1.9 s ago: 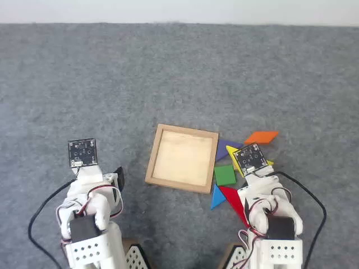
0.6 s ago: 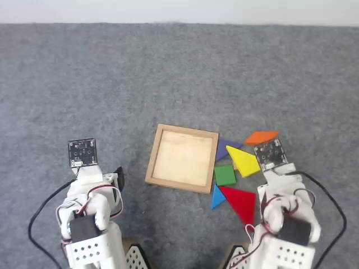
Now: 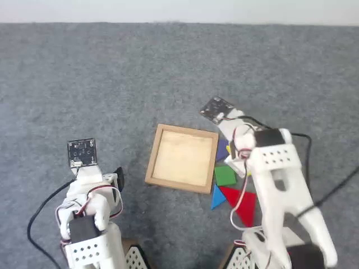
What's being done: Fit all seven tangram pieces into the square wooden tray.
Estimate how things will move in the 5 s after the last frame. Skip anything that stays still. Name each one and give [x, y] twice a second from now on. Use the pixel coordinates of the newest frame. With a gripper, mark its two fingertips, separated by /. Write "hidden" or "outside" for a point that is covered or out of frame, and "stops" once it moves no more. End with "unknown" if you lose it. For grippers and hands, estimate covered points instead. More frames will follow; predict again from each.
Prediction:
large yellow triangle: [247, 161] [247, 161] hidden hidden hidden [256, 181] [256, 181] hidden [256, 181] [256, 182] [253, 187]
right gripper: [248, 160]/[252, 157] [244, 162]/[248, 159] [251, 171]/[255, 167] [255, 168]/[260, 165] [257, 158]/[262, 154] [260, 147]/[264, 144] [256, 166]/[262, 162] [252, 179]/[261, 173] [249, 179]/[263, 174] [249, 177]/[262, 173] [249, 177]/[258, 173]

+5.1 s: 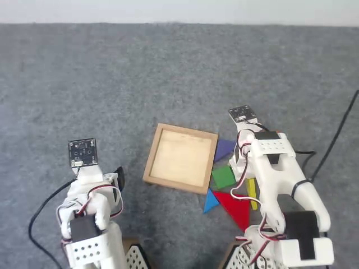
square wooden tray: [180, 159] [180, 159] [180, 159] [180, 159] [180, 159] [180, 159] [180, 159] [178, 161] [172, 167] [167, 173] [168, 173]
large yellow triangle: [252, 188] [254, 168] [229, 143] [205, 144] [181, 145] [171, 147] [171, 147] [169, 149] [164, 154] [159, 160] [160, 160]
right gripper: [250, 177]/[257, 174] [250, 156]/[257, 154] [225, 133]/[233, 131] [202, 134]/[210, 133] [178, 136]/[186, 135] [164, 137]/[178, 136] [193, 135]/[205, 134] [204, 149]/[211, 147] [202, 153]/[208, 152] [200, 158]/[205, 156] [215, 149]/[220, 147]

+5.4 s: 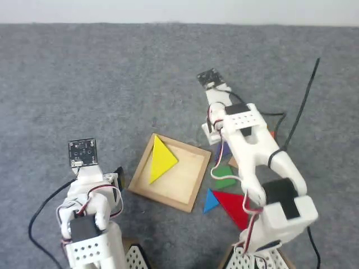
square wooden tray: [170, 173] [170, 173] [186, 163] [186, 160] [187, 158] [187, 156] stops
large yellow triangle: [161, 160] [161, 160] [174, 155] stops
large red triangle: [236, 207] [236, 207] [240, 208] [240, 208] [240, 208] [240, 208] [240, 208] [240, 208] [244, 209] [256, 206] [265, 206]
small blue triangle: [210, 202] [210, 202] [219, 207] [219, 207] [219, 207] [219, 207] [219, 207] [219, 207] [219, 205] [218, 199] [218, 199]
green square: [223, 177] [223, 177] [229, 175] hidden hidden hidden [233, 177] [233, 177] hidden [235, 170] [235, 170]
small tan triangle: [236, 161] hidden hidden hidden hidden hidden [239, 160] hidden hidden hidden [242, 157]
right gripper: [227, 142]/[232, 140] [215, 166]/[219, 164] [222, 145]/[227, 143] [215, 148]/[219, 146] [207, 152]/[212, 150] [213, 154]/[218, 151] [260, 157]/[264, 155] [251, 197]/[255, 193] [242, 199]/[244, 195] [261, 183]/[264, 179] [293, 168]/[297, 165]

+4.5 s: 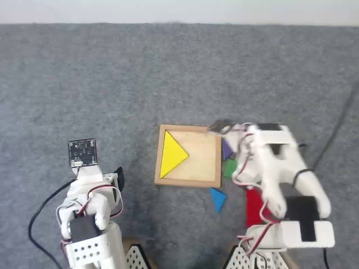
large red triangle: [256, 206] [265, 206] [265, 206] [268, 195] [270, 183] [273, 172] [272, 172] [271, 172] [269, 172] [266, 172] [264, 172]
right gripper: [261, 183]/[264, 179] [293, 168]/[297, 165] [271, 205]/[274, 201] [277, 189]/[281, 186] [283, 173]/[288, 171] [289, 157]/[294, 157] [282, 162]/[290, 163] [274, 167]/[286, 168] [268, 167]/[282, 168] [263, 165]/[279, 166] [258, 163]/[276, 164]

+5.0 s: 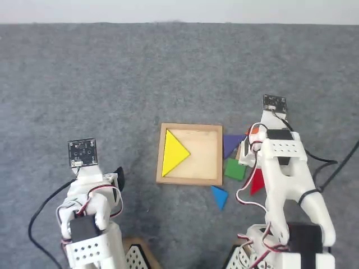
large red triangle: [264, 172] [266, 175] [266, 176] [269, 180] [270, 181] [269, 179] [267, 177] [267, 179] [267, 180] [269, 181] [270, 182]
right gripper: [258, 163]/[276, 164] [259, 168]/[275, 171] [262, 170]/[274, 172] [270, 171]/[282, 174] [269, 172]/[280, 177] [267, 170]/[278, 175] [265, 167]/[276, 173] [253, 162]/[270, 166] [258, 164]/[274, 171] [264, 172]/[277, 180] [268, 173]/[275, 177]

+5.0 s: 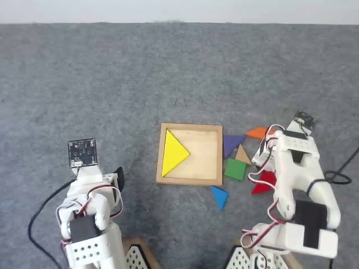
large red triangle: [270, 182] [269, 179] [254, 171] [219, 149] [197, 134] [198, 137] [202, 140] [202, 140] [202, 140] [202, 140] [202, 143]
right gripper: [268, 173]/[275, 177] [268, 170]/[275, 174] [255, 161]/[261, 164] [219, 138]/[226, 141] [197, 122]/[204, 126] [192, 117]/[202, 124] [205, 112]/[218, 113] [220, 135]/[230, 130] [224, 146]/[230, 143] [222, 137]/[226, 135] [224, 135]/[229, 133]

